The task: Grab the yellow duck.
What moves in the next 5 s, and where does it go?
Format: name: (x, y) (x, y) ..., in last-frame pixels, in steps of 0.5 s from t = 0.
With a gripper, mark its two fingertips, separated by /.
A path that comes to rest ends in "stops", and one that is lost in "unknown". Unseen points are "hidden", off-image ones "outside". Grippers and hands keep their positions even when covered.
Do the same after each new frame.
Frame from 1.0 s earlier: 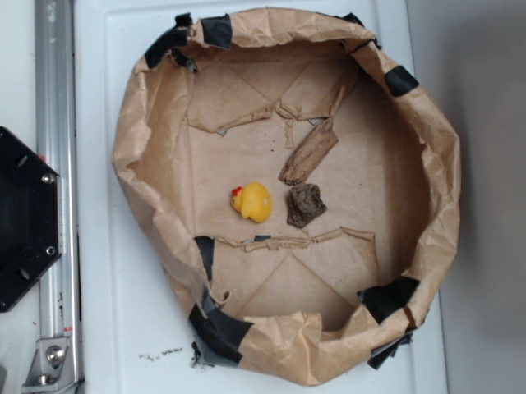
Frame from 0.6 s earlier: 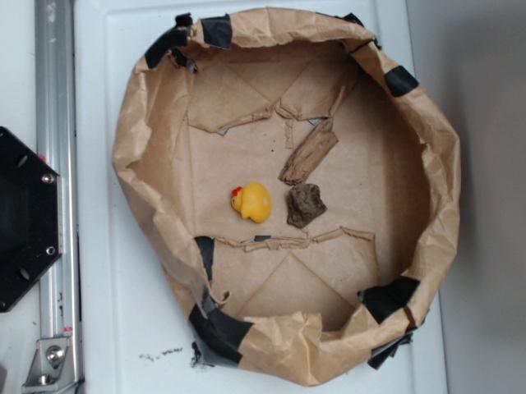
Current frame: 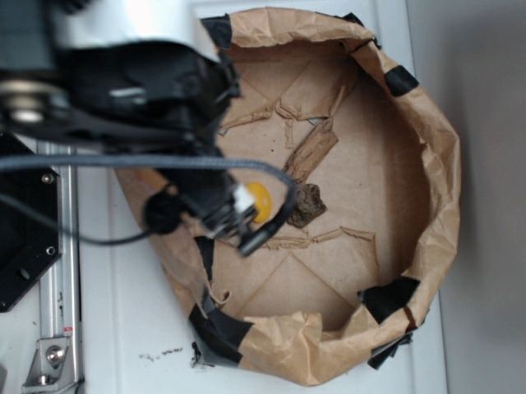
yellow rubber duck: (251, 202) hidden hidden hidden (255, 196) (267, 191) (280, 186) (285, 184) (285, 184) (285, 184) hidden
dark brown rock: (305, 204) (305, 204) (305, 204) (305, 204) (305, 204) (309, 203) (313, 201) (315, 200) (315, 200) (333, 197) (344, 190)
black robot gripper: (228, 202)/(189, 130) (251, 202)/(214, 135) (250, 204)/(217, 143) (250, 207)/(220, 152) (249, 210)/(224, 160) (255, 218)/(232, 162) (261, 227)/(241, 163) (268, 216)/(241, 154) (288, 205)/(256, 146) (324, 205)/(301, 144) (327, 205)/(308, 148)

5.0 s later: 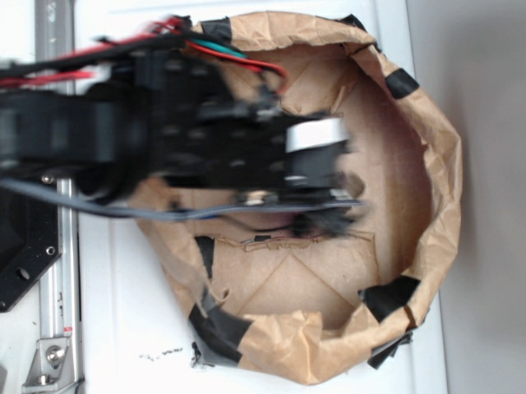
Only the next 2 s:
dark brown rock: (344, 190) (327, 191) stops
black robot gripper: (327, 205)/(308, 148) (298, 204)/(268, 140) (291, 205)/(260, 140) (287, 218)/(262, 153) (287, 225)/(264, 160)

